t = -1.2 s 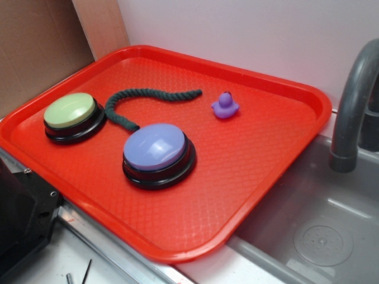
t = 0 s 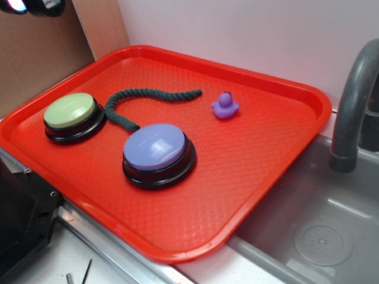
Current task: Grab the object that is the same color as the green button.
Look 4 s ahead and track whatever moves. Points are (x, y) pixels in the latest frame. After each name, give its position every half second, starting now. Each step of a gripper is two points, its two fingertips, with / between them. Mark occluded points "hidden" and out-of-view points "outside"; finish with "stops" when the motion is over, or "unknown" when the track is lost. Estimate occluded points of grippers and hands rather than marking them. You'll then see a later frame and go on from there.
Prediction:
dark green rope: (143, 93) (143, 93) (143, 93) (143, 93) (143, 93) (142, 88) (141, 81) (120, 53) (108, 37)
robot's right gripper: (32, 11)/(60, 13) (80, 41)/(108, 48) (101, 72)/(129, 80) (108, 89)/(136, 99) (117, 93)/(141, 104) (125, 96)/(137, 101) (123, 84)/(131, 87) (111, 25)/(121, 25) outside

